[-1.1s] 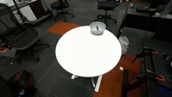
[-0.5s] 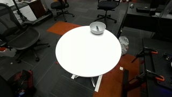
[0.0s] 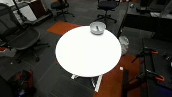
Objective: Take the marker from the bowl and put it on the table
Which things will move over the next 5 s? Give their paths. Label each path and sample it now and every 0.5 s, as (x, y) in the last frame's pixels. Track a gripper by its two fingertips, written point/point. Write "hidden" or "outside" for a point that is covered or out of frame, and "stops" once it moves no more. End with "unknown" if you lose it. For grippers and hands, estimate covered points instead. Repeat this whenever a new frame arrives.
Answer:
gripper: (146, 6)/(142, 13) (133, 4)/(124, 9) (120, 7)/(110, 9) (112, 11)/(102, 12) (107, 15)/(97, 16) (104, 20)/(95, 21) (103, 22)/(94, 23) (102, 25)/(94, 26) (102, 27)/(94, 28) (100, 29)/(96, 29) (98, 29)/(97, 29)

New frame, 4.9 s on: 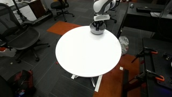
teal-capped marker: (98, 28) (98, 28) (98, 23) (97, 23) (96, 26) (96, 33) (95, 38) (93, 41) stops
gripper: (98, 29)/(97, 29) (98, 27)/(96, 27) (97, 20)/(96, 21) (95, 19)/(93, 20) (92, 24)/(91, 25) (93, 31)/(92, 33) (92, 36)/(91, 38) (91, 38)/(89, 40) (90, 34)/(86, 39) (90, 28)/(85, 34) (92, 23)/(87, 29)

